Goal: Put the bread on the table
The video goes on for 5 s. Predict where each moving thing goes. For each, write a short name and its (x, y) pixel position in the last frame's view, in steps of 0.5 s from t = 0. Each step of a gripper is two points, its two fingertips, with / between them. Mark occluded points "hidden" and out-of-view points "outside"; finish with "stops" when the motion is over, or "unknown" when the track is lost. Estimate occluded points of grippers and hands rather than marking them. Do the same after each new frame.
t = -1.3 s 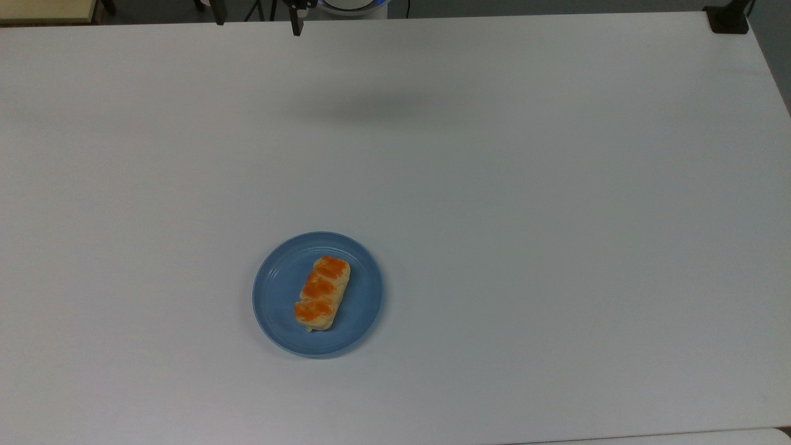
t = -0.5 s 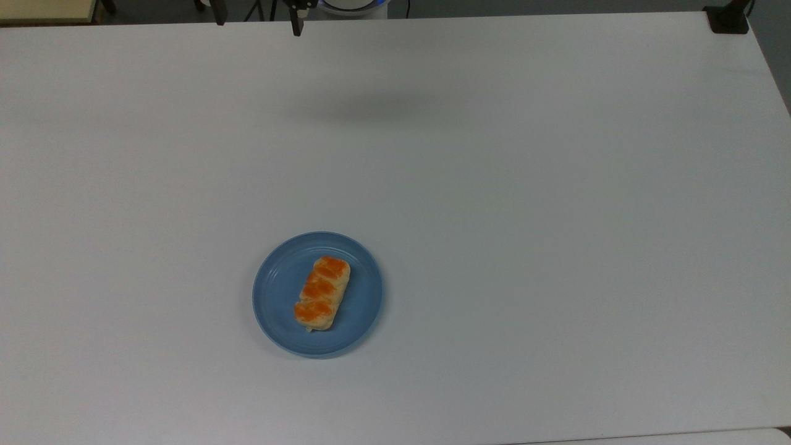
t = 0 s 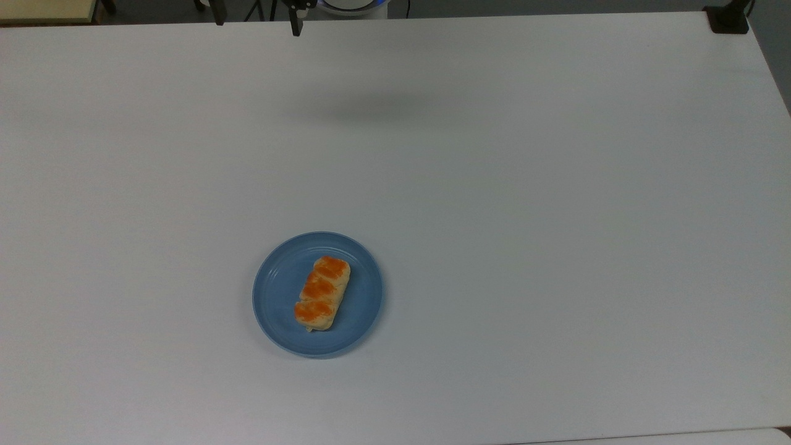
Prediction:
toasted bread loaf: (323, 294) (323, 294) (323, 294) (323, 294) (323, 294) (323, 294) (323, 294) (323, 294) (309, 295) (253, 272) (164, 230)
gripper: (225, 20)/(294, 29) (226, 20)/(295, 27) (222, 24)/(292, 27) (209, 64)/(278, 69) (223, 152)/(281, 170) (263, 230)/(314, 254) (276, 256)/(325, 281) (298, 268)/(346, 293) (305, 286)/(330, 299) (257, 265)/(275, 272) (144, 221)/(164, 225)

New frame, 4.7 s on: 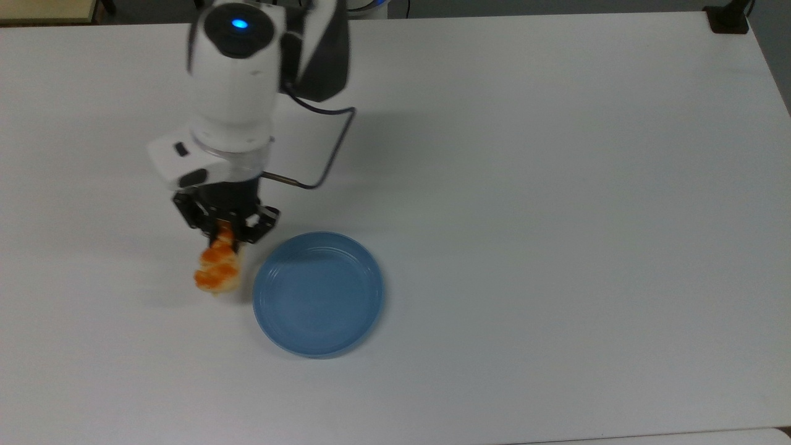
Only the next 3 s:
toasted bread loaf: (221, 257) (132, 215) (105, 192) stops
gripper: (213, 248)/(232, 253) (120, 209)/(140, 211) (94, 189)/(115, 190) (78, 183)/(130, 187) (89, 141)/(143, 146) (128, 43)/(180, 60) (192, 32)/(249, 49)

